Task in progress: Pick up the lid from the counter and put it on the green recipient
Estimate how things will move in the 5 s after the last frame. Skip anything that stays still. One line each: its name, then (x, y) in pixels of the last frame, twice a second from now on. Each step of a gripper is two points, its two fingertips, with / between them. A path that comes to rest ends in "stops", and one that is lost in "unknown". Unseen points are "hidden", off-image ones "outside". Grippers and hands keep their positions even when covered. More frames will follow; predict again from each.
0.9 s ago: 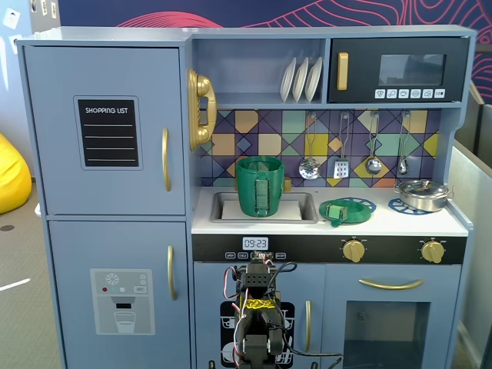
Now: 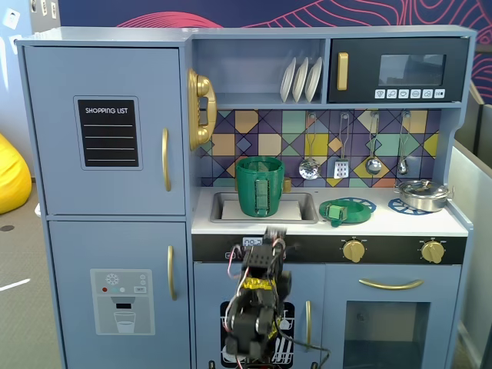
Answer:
green lid: (345, 211) (345, 211) (345, 211) (345, 211) (345, 211) (335, 188) (318, 165) (280, 148) (261, 156) (259, 156) (260, 160)
black robot gripper: (281, 247)/(273, 247) (311, 229)/(294, 230) (341, 212)/(316, 214) (354, 214)/(329, 209) (343, 212)/(329, 210) (333, 189)/(319, 187) (319, 166)/(304, 165) (287, 150)/(271, 150) (271, 156)/(256, 156) (269, 156)/(254, 156) (272, 161)/(254, 161)

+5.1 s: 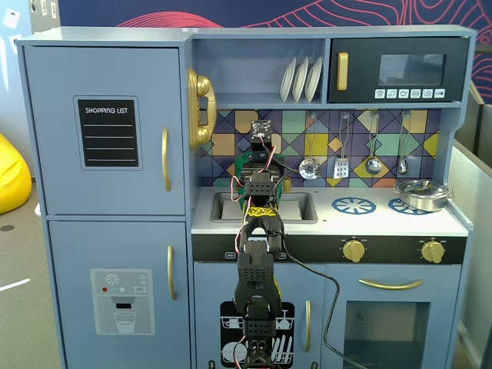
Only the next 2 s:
black robot gripper: (273, 162)/(254, 162) (273, 191)/(256, 191) (273, 219)/(259, 219) (267, 254)/(259, 254) (263, 269)/(258, 269)

